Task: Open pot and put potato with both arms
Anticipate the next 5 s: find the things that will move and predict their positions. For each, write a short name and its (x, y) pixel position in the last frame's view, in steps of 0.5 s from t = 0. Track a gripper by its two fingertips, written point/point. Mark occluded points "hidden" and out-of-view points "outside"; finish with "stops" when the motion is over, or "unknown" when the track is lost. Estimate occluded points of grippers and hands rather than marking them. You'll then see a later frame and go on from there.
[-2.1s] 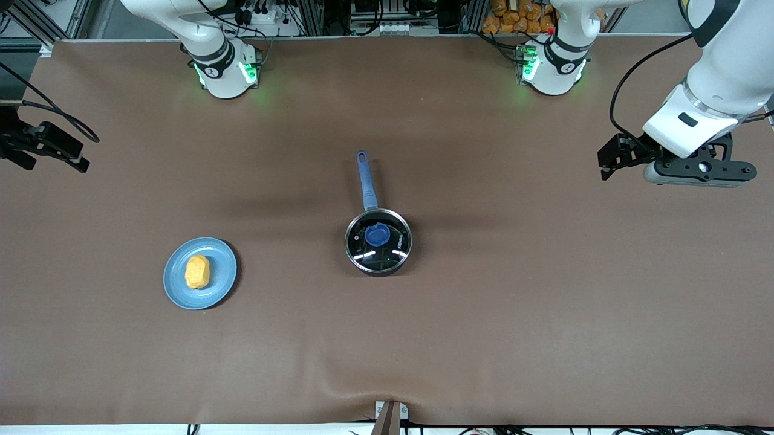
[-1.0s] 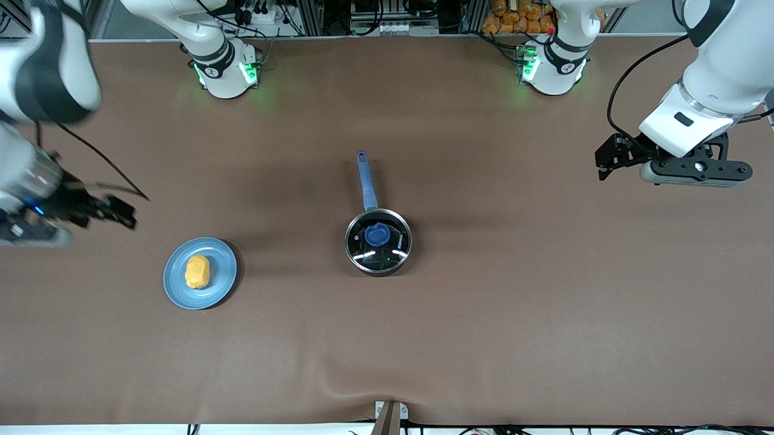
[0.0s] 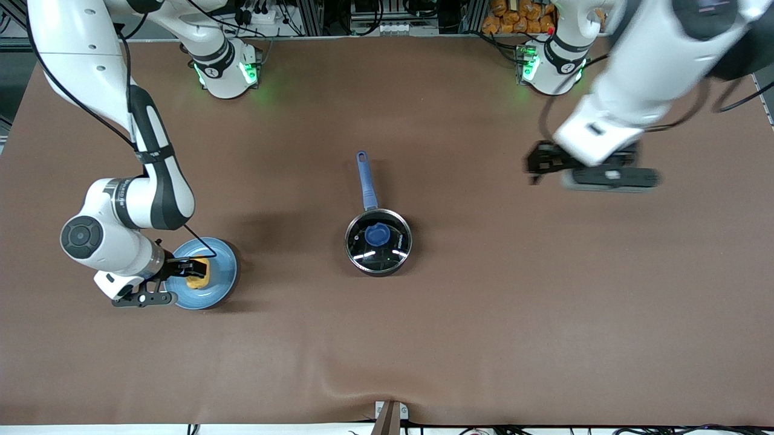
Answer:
yellow potato: (197, 272) (197, 272) (197, 272) (195, 278) (196, 286) (204, 290) (216, 291) (236, 288) (258, 283) (286, 275) (336, 255)
glass pot lid with blue knob: (379, 240) (379, 240) (379, 240) (379, 240) (379, 240) (379, 240) (379, 240) (379, 240) (384, 236) (412, 241) (473, 256)
robot's left gripper: (535, 182)/(583, 184) (406, 207)/(448, 203) (367, 223)/(405, 217) (368, 242)/(403, 236) (365, 242)/(399, 236) (360, 241)/(394, 235) (361, 243)/(395, 237) (363, 242)/(386, 238) (378, 239)/(393, 236) (407, 240)/(424, 239) (479, 264)/(498, 266)
robot's right gripper: (166, 277)/(200, 274) (177, 277)/(209, 275) (184, 276)/(207, 275) (185, 281)/(204, 280) (184, 292)/(204, 290) (188, 296)/(208, 294) (199, 296)/(219, 294) (226, 291)/(247, 290) (245, 288)/(266, 288) (272, 280)/(292, 281) (335, 250)/(355, 251)

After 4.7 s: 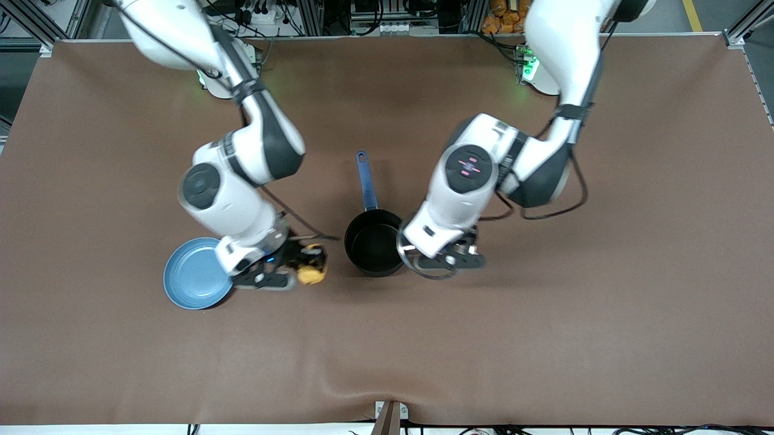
yellow potato: (311, 265) (354, 248) (373, 245) hidden hidden hidden (383, 245) stops
glass pot lid with blue knob: (431, 247) (502, 262) (525, 272) (526, 264) stops
robot's left gripper: (428, 247)/(446, 247) (499, 267)/(517, 270) (519, 276)/(535, 279) (522, 267)/(538, 270) (519, 260)/(538, 264) (517, 260)/(551, 266) (547, 217)/(588, 225) (580, 176)/(628, 185) (608, 143)/(661, 152) (631, 146)/(685, 155) (623, 154)/(675, 163)
robot's right gripper: (301, 268)/(321, 269) (344, 249)/(364, 250) (364, 247)/(384, 247) (371, 244)/(390, 244) (373, 247)/(391, 247) (363, 250)/(394, 251) (338, 252)/(373, 255) (251, 256)/(291, 259) (125, 238)/(169, 237) (42, 201)/(92, 202) (33, 184)/(81, 188)

